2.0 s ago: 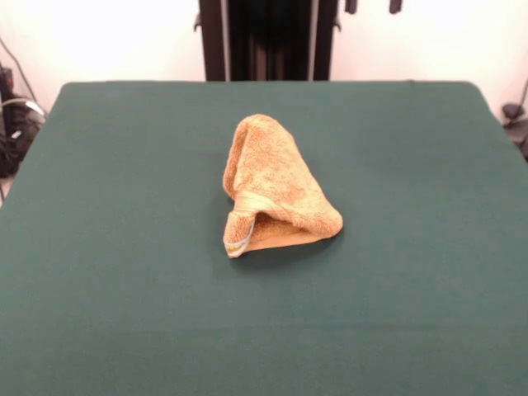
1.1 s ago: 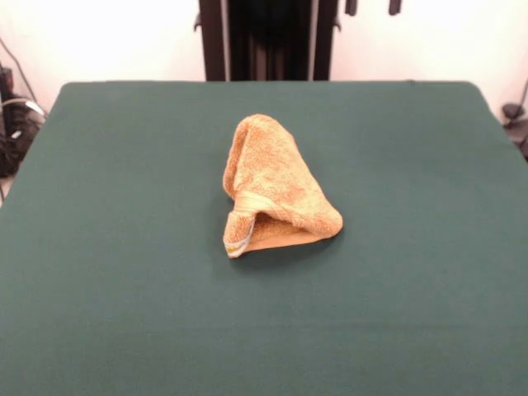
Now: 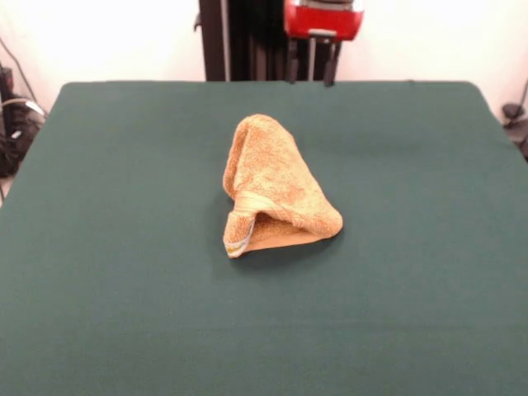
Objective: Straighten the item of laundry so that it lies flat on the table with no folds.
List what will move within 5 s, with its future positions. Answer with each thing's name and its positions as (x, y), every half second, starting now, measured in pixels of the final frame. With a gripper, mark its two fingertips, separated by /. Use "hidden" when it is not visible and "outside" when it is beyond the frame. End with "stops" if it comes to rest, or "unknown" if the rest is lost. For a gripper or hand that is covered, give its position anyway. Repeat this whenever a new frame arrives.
orange towel: (274, 191) (274, 191) (274, 191) (274, 191) (274, 191) (274, 191) (276, 194) (281, 198) (284, 205) (285, 209) (286, 212)
gripper: (323, 85)/(295, 82) (297, 93)/(269, 90) (284, 105)/(255, 102) (271, 135)/(244, 132) (276, 145)/(249, 143) (284, 144)/(256, 143) (284, 140)/(253, 139) (296, 141)/(264, 141) (300, 146)/(267, 147) (298, 150)/(264, 150) (298, 153)/(264, 153)

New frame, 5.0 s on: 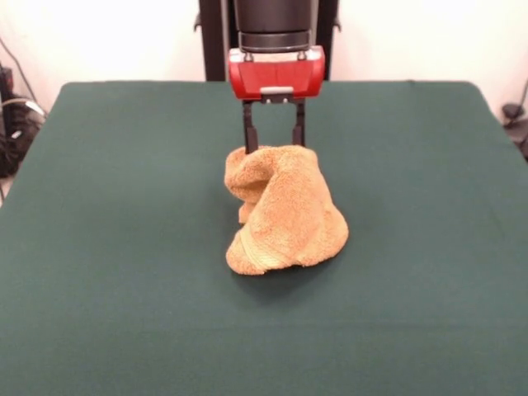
orange towel: (285, 211) (290, 220) (291, 230) (292, 232) (293, 231) (294, 229) (308, 170) (329, 75) (341, 32) (345, 37) (332, 100)
gripper: (297, 151)/(263, 152) (310, 172)/(275, 173) (308, 190)/(274, 191) (307, 193)/(273, 194) (291, 194)/(288, 194) (292, 192)/(288, 193) (303, 124)/(300, 124) outside outside outside (320, 66)/(317, 66)

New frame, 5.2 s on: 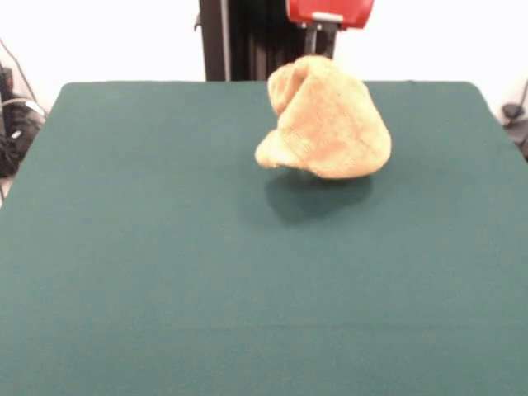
orange towel: (326, 122) (331, 124) (334, 126) (339, 127) stops
gripper: (320, 80)/(318, 80) (324, 83)/(322, 83) (338, 84)/(310, 80) (354, 83)/(326, 80) (364, 77)/(335, 74) (363, 80)/(330, 77) (311, 126)/(277, 120) (304, 143)/(272, 137) (315, 145)/(283, 140) (311, 154)/(280, 149) (309, 163)/(280, 158)

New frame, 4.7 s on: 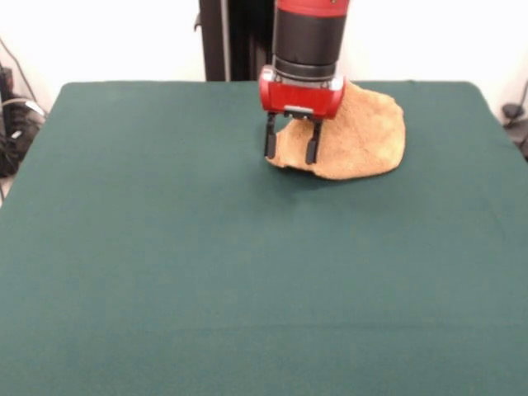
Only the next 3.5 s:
orange towel: (340, 127) (341, 124) (344, 119) (348, 112) stops
gripper: (308, 159)/(278, 155) (311, 162)/(282, 157) (338, 146)/(310, 143) (351, 132)/(323, 130) (351, 130)/(323, 127) (351, 128)/(323, 125) (347, 134)/(321, 131) (341, 140)/(316, 137)

